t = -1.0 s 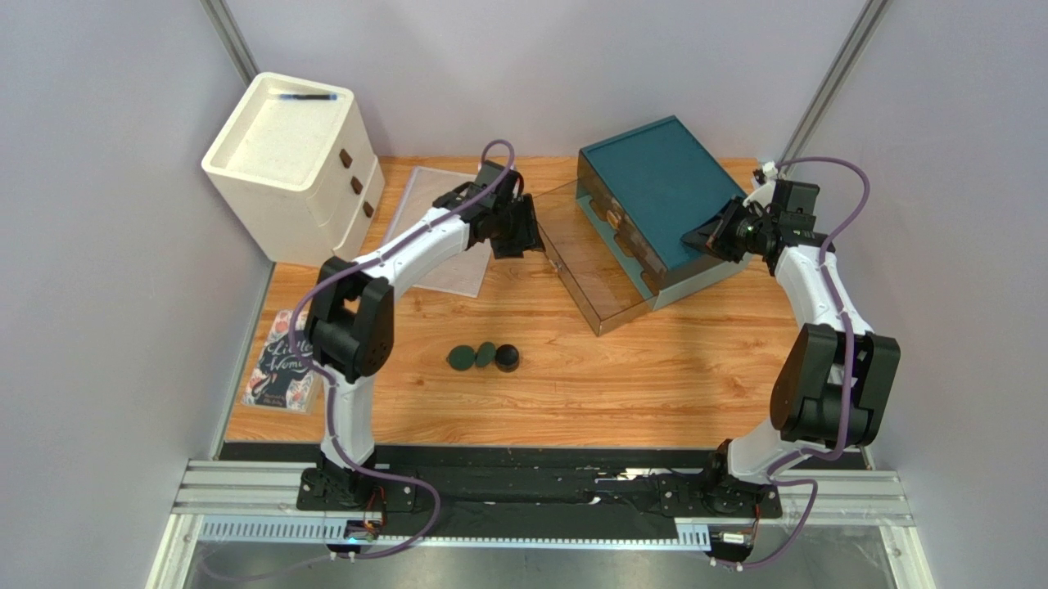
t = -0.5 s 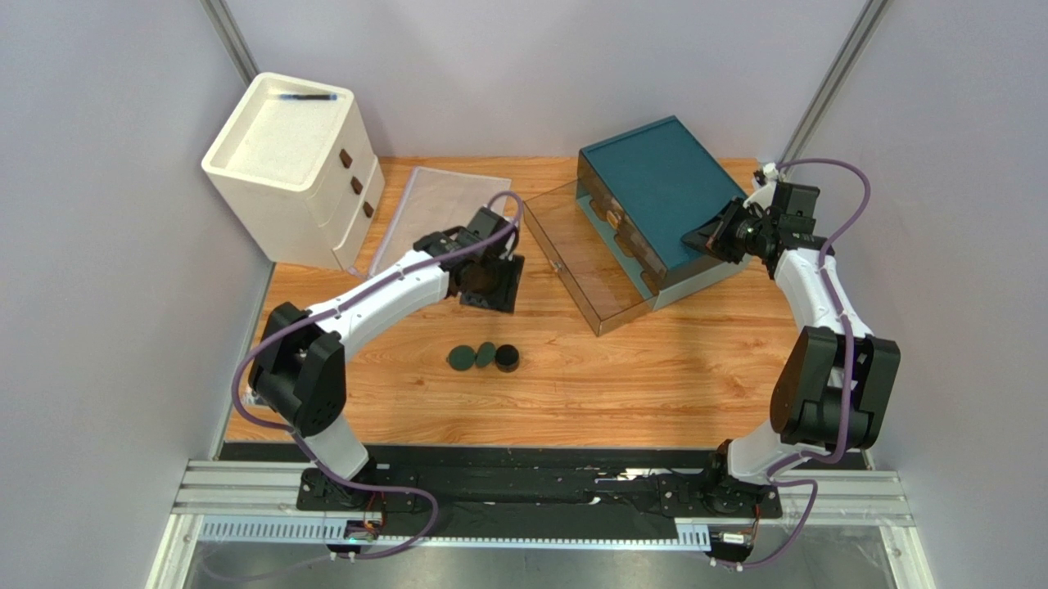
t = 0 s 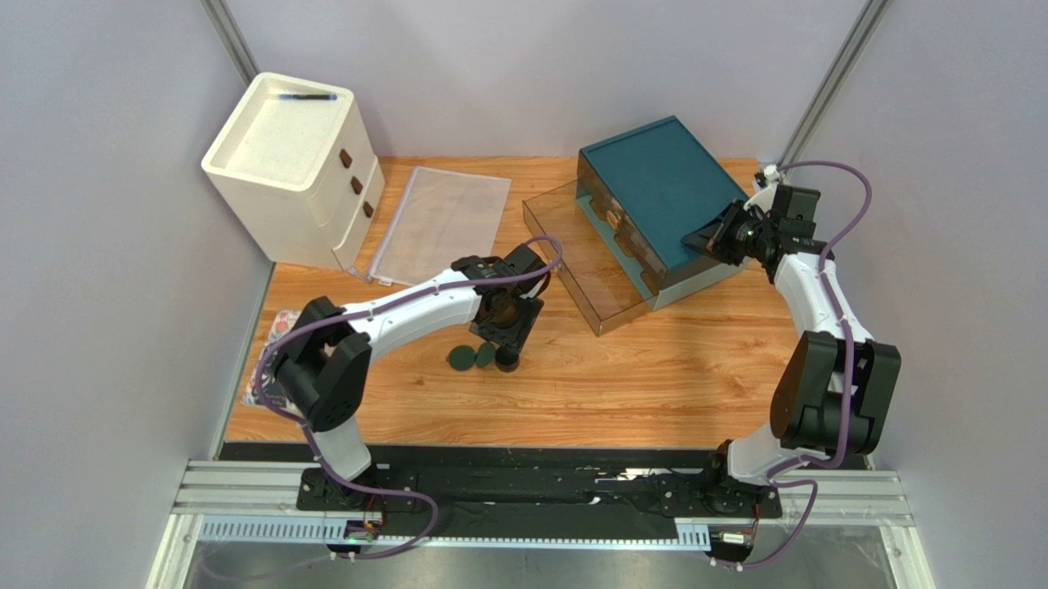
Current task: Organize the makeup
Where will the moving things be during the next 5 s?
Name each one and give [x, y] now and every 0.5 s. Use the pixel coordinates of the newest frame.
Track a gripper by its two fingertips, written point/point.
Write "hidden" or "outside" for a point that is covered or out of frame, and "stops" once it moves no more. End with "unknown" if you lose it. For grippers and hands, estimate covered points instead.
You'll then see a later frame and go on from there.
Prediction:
dark green round puff: [485, 353] [487, 358] [509, 336] [555, 284] [592, 279] [596, 283] stops
black round makeup jar: [508, 357] [511, 358] hidden hidden hidden [617, 283] [620, 289] stops
left gripper: [516, 352]/[485, 340] [522, 363]/[495, 351] [539, 339]/[514, 330] [578, 282]/[555, 278] [609, 271]/[589, 272] [621, 268]/[591, 269] [599, 265]/[563, 268] [524, 265]/[488, 265] [493, 350]/[436, 352] [493, 357]/[444, 358] [478, 347]/[465, 348]

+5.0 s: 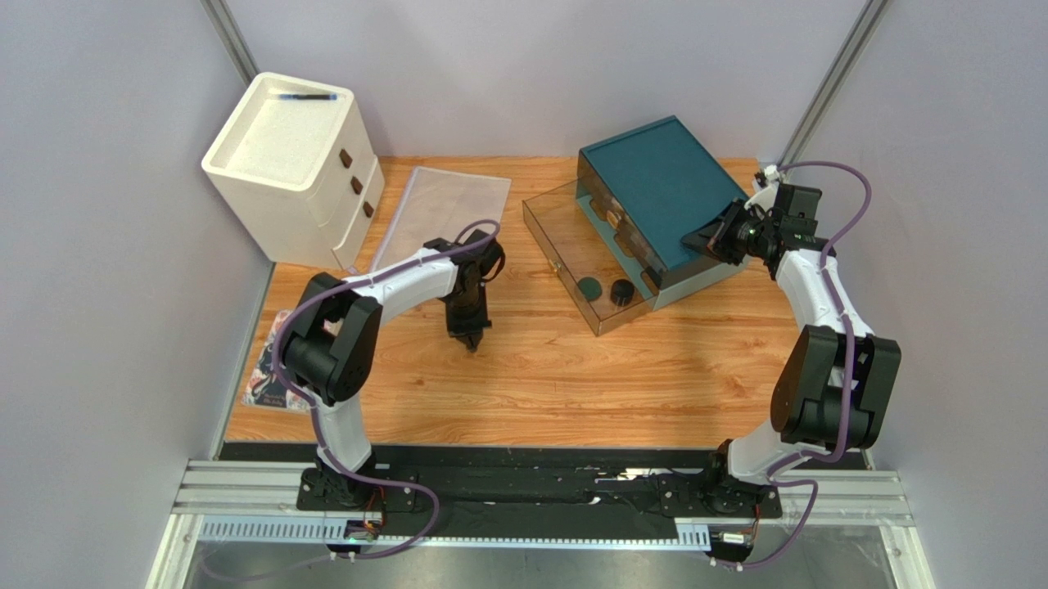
dark green round puff: [470, 342] [567, 223] hidden hidden [589, 268] [589, 268] [591, 268] [621, 255] hidden hidden hidden
dark green round puff: [589, 288] [589, 288] [589, 288] [589, 288] [589, 288] [589, 288] [591, 287] [626, 272] hidden hidden hidden
black round makeup jar: [622, 293] [622, 293] [622, 293] [622, 293] [622, 293] [622, 293] [623, 292] [642, 283] hidden hidden hidden
clear drawer of teal organizer: [588, 257] [588, 257] [588, 257] [588, 257] [588, 257] [588, 257] [590, 256] [625, 242] [642, 234] stops
left gripper: [477, 347]/[467, 347] [571, 220]/[563, 234] [598, 237]/[567, 251] [611, 221]/[574, 230] [610, 249]/[567, 251] [563, 260]/[553, 260] [558, 279]/[551, 282] [601, 266]/[592, 271] [621, 253]/[605, 262] [591, 210]/[562, 230] [560, 247]/[522, 249]
right gripper: [686, 237]/[691, 244] [686, 237]/[691, 244] [686, 237]/[691, 244] [683, 236]/[688, 244] [683, 236]/[688, 244] [683, 236]/[688, 244] [683, 236]/[688, 244] [683, 236]/[688, 244] [683, 237]/[688, 245] [680, 245]/[687, 253] [670, 255]/[680, 265]

